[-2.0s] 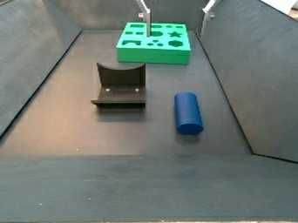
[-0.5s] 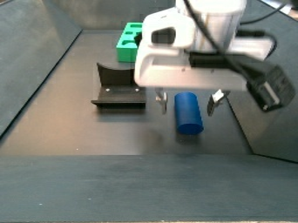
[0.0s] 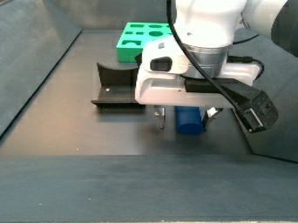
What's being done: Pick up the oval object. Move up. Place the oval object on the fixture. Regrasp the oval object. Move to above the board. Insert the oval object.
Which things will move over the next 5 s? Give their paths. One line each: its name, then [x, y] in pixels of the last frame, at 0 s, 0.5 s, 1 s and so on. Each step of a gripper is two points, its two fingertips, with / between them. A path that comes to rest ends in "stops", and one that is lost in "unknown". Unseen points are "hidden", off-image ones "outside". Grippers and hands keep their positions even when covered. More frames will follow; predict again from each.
blue oval peg: [188, 113] [186, 112] [184, 111] [183, 108] [186, 87] [190, 64] [187, 39] [170, 18] [152, 11] [137, 12] [122, 16]
gripper: [165, 125]/[202, 126] [176, 125]/[192, 126] [173, 124]/[190, 125] [173, 121]/[190, 123] [174, 103]/[192, 105] [176, 83]/[197, 84] [181, 51]/[203, 53] [159, 31]/[179, 32] [141, 24]/[159, 25] [126, 23]/[145, 25] [112, 30]/[132, 30]

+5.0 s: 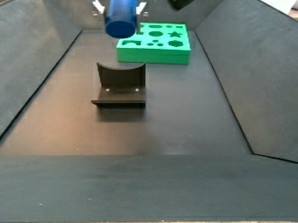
blue oval peg: [122, 16] [119, 20] [119, 41] [121, 68] hidden [121, 79] stops
gripper: [112, 30]/[132, 30] [108, 29]/[127, 29] [112, 53]/[129, 53] [113, 79]/[129, 79] [112, 92]/[127, 92] [101, 85]/[135, 85] [96, 62]/[134, 63] [95, 36]/[133, 36] [98, 6]/[136, 5] [97, 9]/[136, 6] [97, 9]/[137, 7]

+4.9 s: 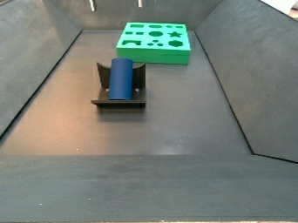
blue oval peg: [121, 79] [121, 79] [121, 79] [121, 79] [121, 79] [121, 79] [121, 79] [120, 78] [116, 68] [109, 49] hidden
gripper: [97, 9]/[137, 7] [98, 8]/[139, 7] [97, 6]/[139, 5] [97, 6]/[139, 3] [102, 30]/[142, 26] [105, 55]/[141, 52] [107, 73]/[141, 71] [106, 76]/[139, 74] [109, 65]/[125, 64] [98, 36]/[116, 37] [87, 3]/[108, 5]

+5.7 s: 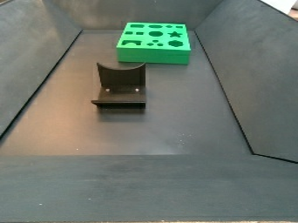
blue oval peg: hidden hidden hidden hidden hidden hidden hidden [160, 2] [160, 6] [160, 12] [158, 14]
gripper: outside outside outside outside outside outside outside outside outside [154, 6]/[165, 6] [152, 7]/[162, 7]

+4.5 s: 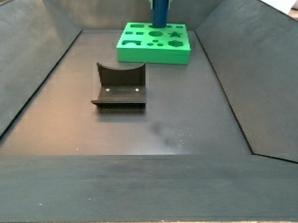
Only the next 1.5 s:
blue oval peg: [160, 12] [158, 14] [156, 19] [161, 21]
gripper: [154, 6]/[165, 6] [152, 7]/[162, 7] [149, 14]/[159, 13] [156, 18]/[166, 18]

